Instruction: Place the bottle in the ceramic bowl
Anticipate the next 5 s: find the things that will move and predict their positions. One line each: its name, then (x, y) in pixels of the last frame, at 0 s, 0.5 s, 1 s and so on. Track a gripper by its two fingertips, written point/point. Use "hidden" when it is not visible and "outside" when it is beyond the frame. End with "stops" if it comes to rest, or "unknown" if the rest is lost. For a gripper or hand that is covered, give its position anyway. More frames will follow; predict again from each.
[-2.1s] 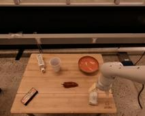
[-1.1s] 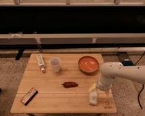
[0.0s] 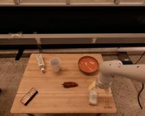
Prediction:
robot's right gripper: (89, 91)/(106, 93) (77, 83)/(93, 83) (61, 78)/(76, 74) (43, 84)/(59, 74) (41, 85)/(56, 75) (41, 84)/(56, 74) (36, 78)/(50, 68) (32, 75)/(45, 65) (30, 73)/(42, 63) (31, 70)/(42, 61) (31, 68)/(42, 59)

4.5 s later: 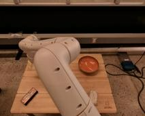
white tube-shaped bottle: hidden hidden hidden hidden hidden hidden (42, 54) (51, 51) (65, 55) (74, 59) (78, 60)
robot's right gripper: (31, 70)/(42, 61) (31, 68)/(42, 59) (32, 68)/(43, 60) (34, 69)/(44, 61) (37, 68)/(43, 64) (38, 62)/(39, 61) (38, 54)/(39, 53) (50, 50)/(51, 50) (63, 54)/(64, 53) (74, 58)/(75, 58) (80, 60)/(81, 60)

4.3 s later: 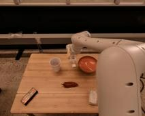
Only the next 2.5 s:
white tube-shaped bottle: (72, 58) (76, 60) (80, 61) (84, 62) (84, 63) hidden
robot's right gripper: (71, 57)/(71, 57) (79, 59)/(79, 59) (79, 61)/(85, 61) (77, 60)/(91, 61) stops

